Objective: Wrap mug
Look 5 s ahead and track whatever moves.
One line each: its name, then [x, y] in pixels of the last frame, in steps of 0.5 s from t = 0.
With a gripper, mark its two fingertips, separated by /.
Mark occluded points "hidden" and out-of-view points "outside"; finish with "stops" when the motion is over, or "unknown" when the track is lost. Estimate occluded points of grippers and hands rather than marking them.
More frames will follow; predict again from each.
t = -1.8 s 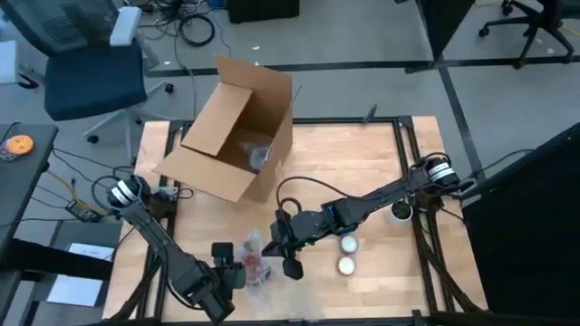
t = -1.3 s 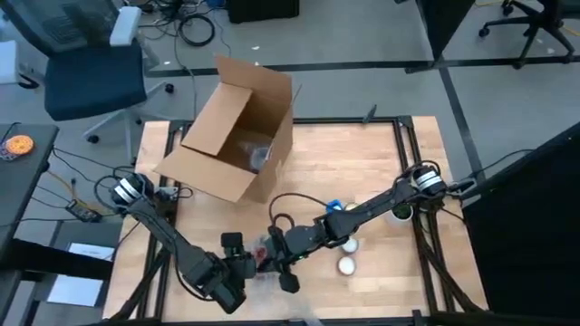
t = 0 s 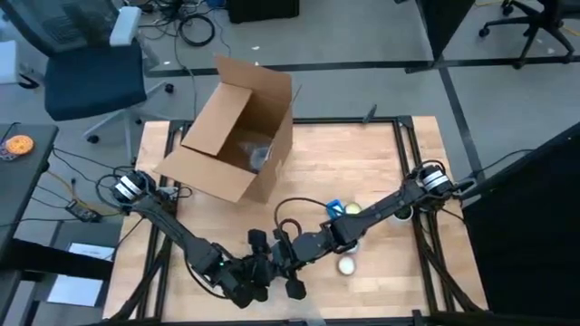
clear bubble wrap sheet: [284, 278] [288, 278] [295, 270] [296, 269] [297, 267] [292, 267] [286, 268] [279, 268] [269, 262] stops
left gripper: [277, 254]/[279, 263] [289, 243]/[290, 248] [291, 225]/[289, 228] [291, 225]/[289, 228] [291, 225]/[289, 227] [287, 233]/[285, 236] [281, 244]/[279, 248] [275, 255]/[274, 259] [268, 260]/[266, 264] [268, 257]/[266, 263] [261, 261]/[260, 268]
right gripper: [266, 268]/[268, 271] [277, 254]/[280, 259] [322, 260]/[322, 273] [328, 258]/[328, 271] [335, 257]/[335, 269] [325, 263]/[326, 273] [312, 271]/[313, 277] [298, 279]/[300, 282] [283, 263]/[285, 264] [276, 250]/[278, 253] [273, 249]/[275, 251]

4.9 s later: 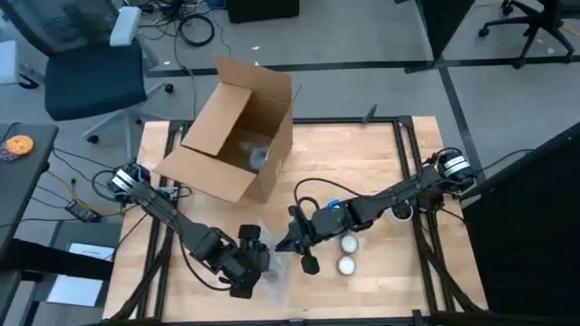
red mug: [263, 262] [259, 264] [263, 261] [288, 255] stops
clear bubble wrap sheet: [268, 262] [266, 263] [269, 263] [304, 267] [306, 265] [308, 266] stops
left gripper: [266, 259]/[264, 266] [245, 267]/[243, 276] [254, 245]/[255, 254] [272, 240]/[272, 248] [272, 240]/[272, 248] [282, 234]/[280, 246] [292, 227]/[289, 244] [303, 221]/[297, 243] [315, 216]/[312, 236] [321, 217]/[318, 236] [319, 221]/[315, 240]
right gripper: [274, 249]/[275, 251] [272, 250]/[274, 253] [270, 247]/[272, 250] [275, 250]/[277, 253] [322, 264]/[324, 266] [329, 257]/[331, 262] [336, 251]/[338, 258] [343, 244]/[345, 254] [332, 243]/[334, 248] [325, 245]/[327, 249] [322, 248]/[323, 250]

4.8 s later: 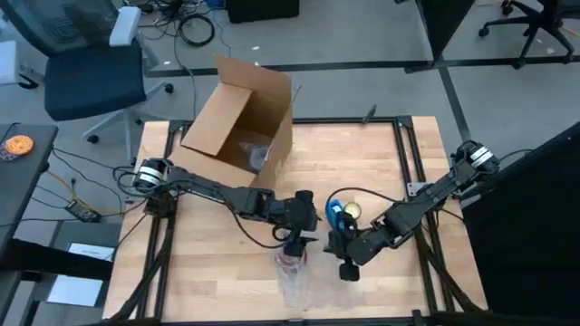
clear bubble wrap sheet: [313, 268] [313, 268] [312, 268] [311, 271] [308, 276] [304, 276] [301, 275] [299, 271] [297, 268] [295, 262] [295, 260]
left gripper: [322, 219]/[318, 239] [315, 223]/[312, 242] [308, 229]/[306, 246] [303, 247]/[302, 256] [297, 250]/[295, 256] [296, 250]/[294, 255] [295, 245]/[294, 250] [295, 235]/[294, 240] [295, 228]/[293, 233] stops
right gripper: [323, 248]/[324, 251] [320, 247]/[322, 249] [317, 246]/[319, 249] [316, 250]/[318, 258] [338, 273]/[338, 288] [347, 295]/[345, 314] [327, 298]/[325, 319] [312, 291]/[312, 314] [304, 285]/[304, 306] [303, 270]/[301, 288] [309, 269]/[309, 272]

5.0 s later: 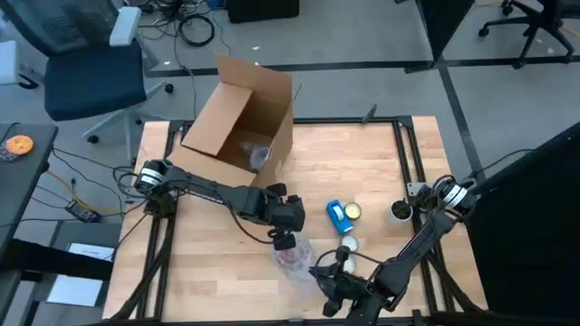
left gripper: [293, 228]/[291, 234] [290, 233]/[288, 238] [290, 233]/[288, 238] [290, 233]/[288, 238] [289, 233]/[288, 238] [289, 233]/[287, 238] [289, 233]/[287, 238] [290, 240]/[288, 245] [291, 250]/[289, 255] [294, 254]/[292, 260] [295, 255]/[294, 261]
right gripper: [309, 269]/[309, 272] [318, 273]/[318, 276] [315, 282]/[315, 284] [312, 288]/[313, 291] [310, 286]/[312, 294] [309, 283]/[312, 297] [310, 274]/[310, 284] [321, 264]/[322, 271] [318, 250]/[319, 255] [304, 248]/[306, 253] [294, 250]/[296, 254]

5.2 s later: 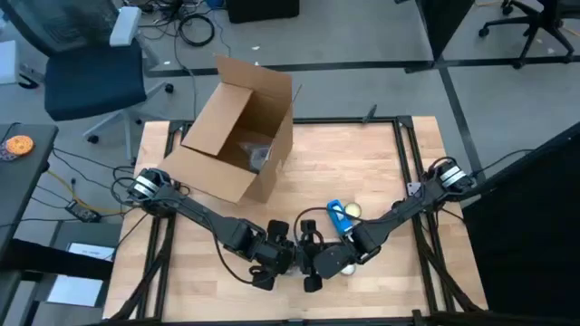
red mug: [291, 256] [291, 256] [291, 256] [289, 256] [287, 255] hidden hidden hidden hidden hidden [307, 245]
clear bubble wrap sheet: [294, 256] [293, 256] [292, 256] [290, 257] [292, 258] [302, 259] [307, 259] [308, 256] [310, 253] stops
left gripper: [295, 255]/[294, 261] [294, 254]/[292, 260] [286, 255]/[282, 265] [271, 253]/[267, 268] [266, 249]/[264, 267] [283, 240]/[281, 262] [290, 235]/[287, 258] [289, 232]/[288, 256] [291, 229]/[291, 252] stops
right gripper: [292, 250]/[294, 254] [289, 248]/[291, 253] [283, 248]/[285, 252] [282, 251]/[284, 255] [283, 252]/[285, 256] [285, 252]/[288, 255] [286, 250]/[289, 253] [286, 247]/[289, 249] [283, 242]/[287, 244] [283, 241]/[287, 244] [293, 242]/[296, 244]

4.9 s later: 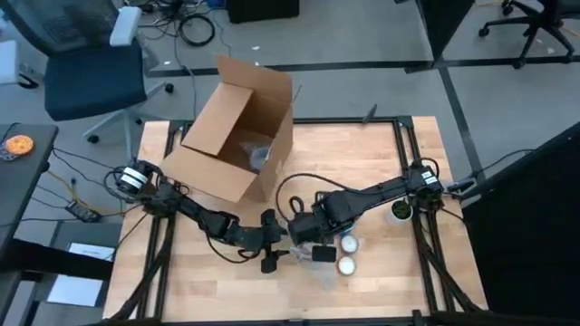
left gripper: [291, 232]/[291, 252] [292, 231]/[293, 252] [292, 229]/[293, 251] [292, 227]/[293, 249] [290, 230]/[292, 250] [287, 222]/[287, 243] [286, 210]/[286, 229] [289, 205]/[289, 223] [299, 213]/[294, 231] [298, 224]/[295, 230] [294, 213]/[292, 216]
right gripper: [294, 241]/[297, 244] [288, 245]/[292, 247] [285, 241]/[288, 244] [288, 241]/[292, 244] [300, 254]/[304, 256] [295, 254]/[298, 256] [295, 255]/[298, 257] [295, 256]/[299, 258] [295, 257]/[298, 259] [295, 257]/[298, 259] [310, 265]/[314, 273]

